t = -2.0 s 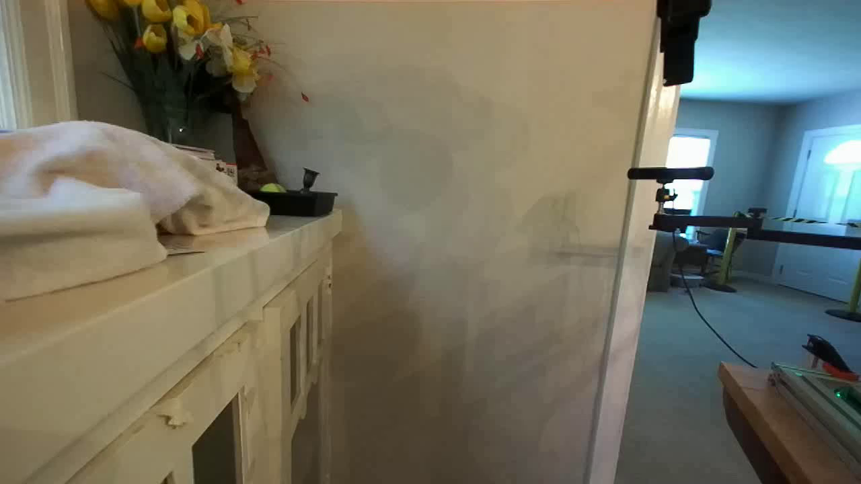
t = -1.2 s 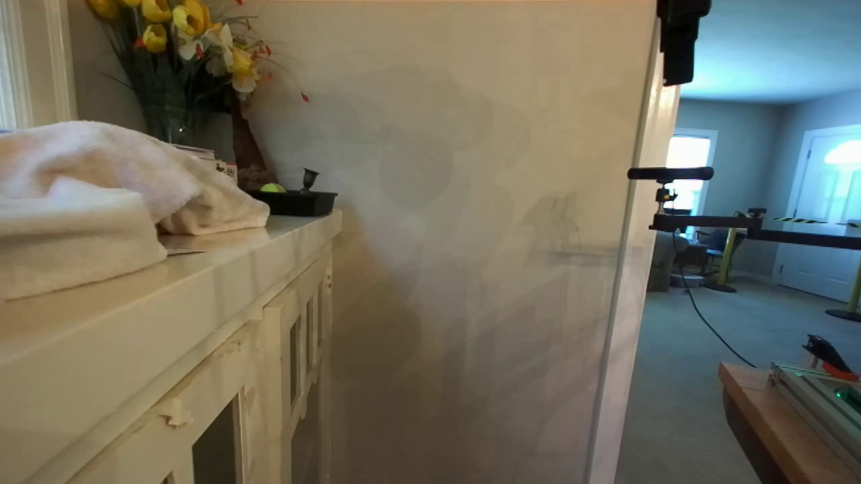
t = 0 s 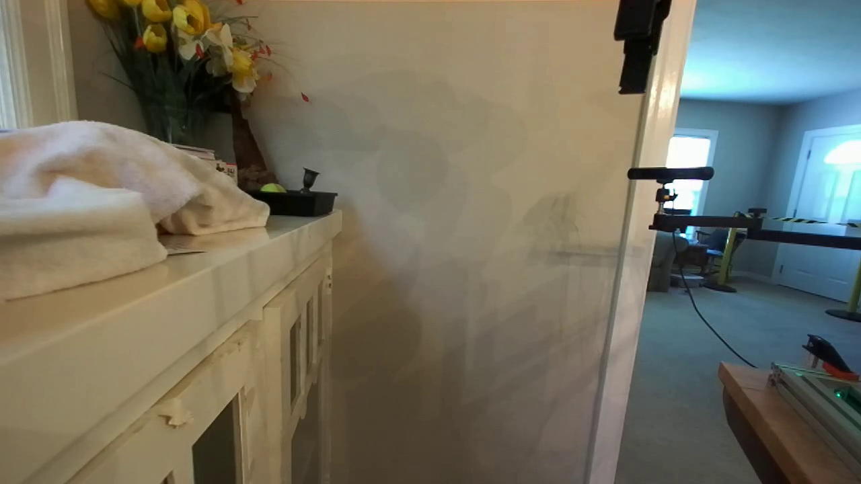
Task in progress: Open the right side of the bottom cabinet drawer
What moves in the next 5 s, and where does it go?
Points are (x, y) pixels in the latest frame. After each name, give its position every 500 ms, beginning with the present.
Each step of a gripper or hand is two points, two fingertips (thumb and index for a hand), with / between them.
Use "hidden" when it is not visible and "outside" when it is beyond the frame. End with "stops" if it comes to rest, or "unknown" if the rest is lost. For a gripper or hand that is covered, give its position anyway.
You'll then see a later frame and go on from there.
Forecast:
gripper: (626, 93)/(621, 45) (568, 137)/(548, 108) (536, 190)/(510, 183) (530, 202)/(505, 198) (516, 205)/(488, 200) (468, 228)/(441, 229) (430, 221)/(405, 224) (414, 232)/(385, 235) (400, 286)/(361, 295) (397, 317)/(357, 335) (397, 319)/(356, 338)

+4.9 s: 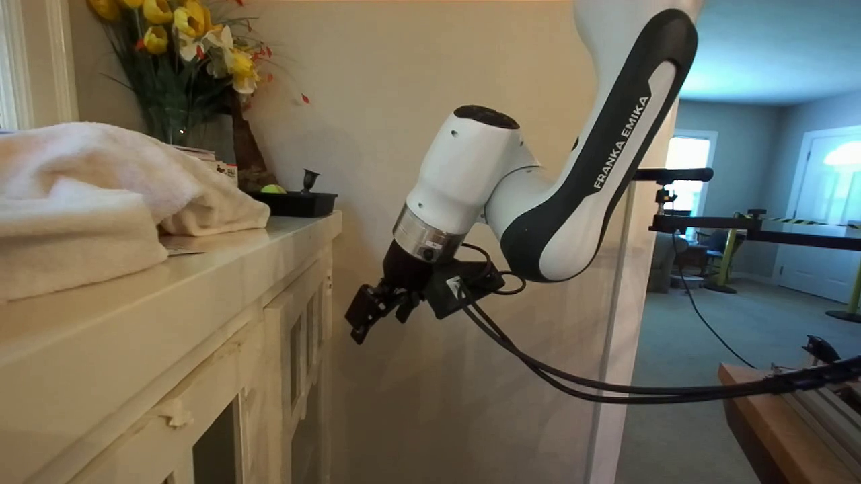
white glass-paned cabinet door: (300, 378) (300, 378) (300, 378) (300, 378) (300, 378) (300, 378) (300, 378) (300, 378) (300, 378) (300, 378) (324, 378)
gripper: (397, 319)/(356, 338) (403, 332)/(363, 353) (424, 378)/(390, 408) (405, 400)/(372, 438) (379, 405)/(340, 444) (367, 381)/(326, 417) (351, 364)/(309, 397) (341, 347)/(298, 375) (320, 336)/(275, 361) (311, 330)/(265, 354) (314, 331)/(269, 354)

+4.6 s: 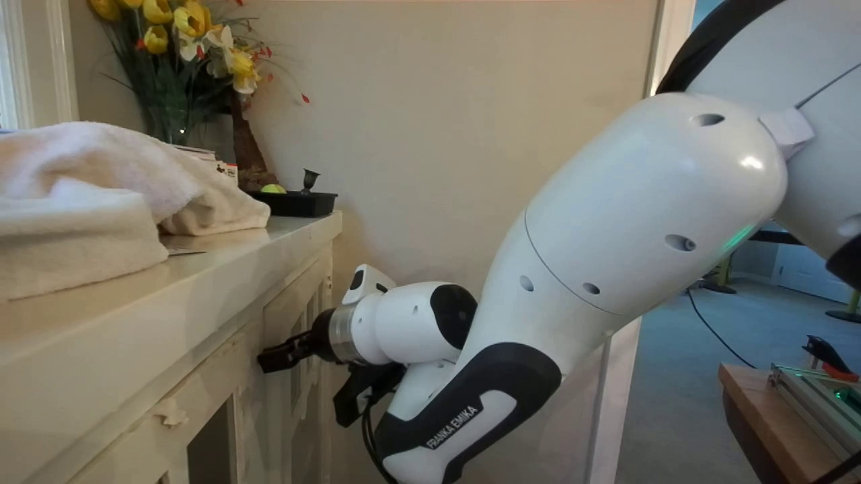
white glass-paned cabinet door: (300, 378) (330, 378) (360, 379) (392, 376) (401, 374) stops
gripper: (311, 330)/(265, 354) (319, 332)/(273, 354) (403, 333)/(361, 348) (485, 335)/(445, 343) (478, 383)/(432, 388) (465, 373)/(434, 374) (450, 348)/(443, 348) (462, 322)/(462, 322) (493, 293)/(493, 293) (509, 272)/(508, 272) (506, 283)/(496, 281)

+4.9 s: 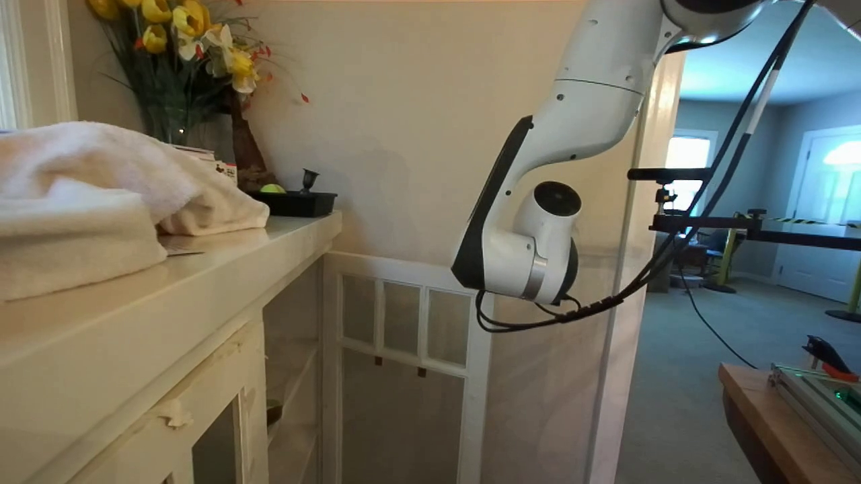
operator's hand: outside outside outside outside outside outside (849, 192)/(840, 195) (820, 189)/(807, 189) (826, 187)/(811, 186) outside outside
gripper: (503, 277)/(499, 276) (525, 315)/(496, 307) (496, 358)/(447, 359) (431, 342)/(410, 346) (407, 337)/(406, 337) (423, 330)/(422, 330) (451, 325)/(451, 325) (490, 313)/(490, 313) (509, 303)/(500, 301) (520, 316)/(495, 311) (522, 316)/(496, 311)

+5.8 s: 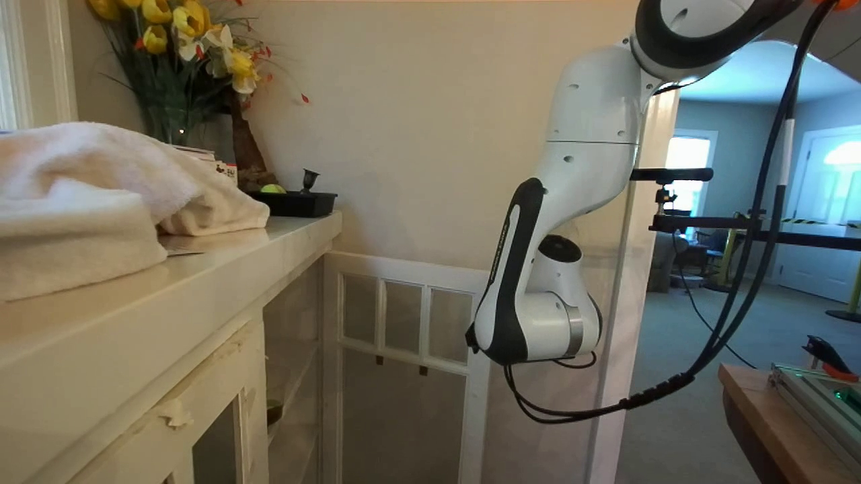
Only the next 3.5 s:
gripper: (510, 345)/(475, 348) (469, 316)/(452, 318) (457, 290)/(457, 290) (478, 265)/(478, 265) (474, 267)/(474, 267) (478, 219)/(478, 219) (455, 179)/(455, 179) (411, 162)/(411, 162)

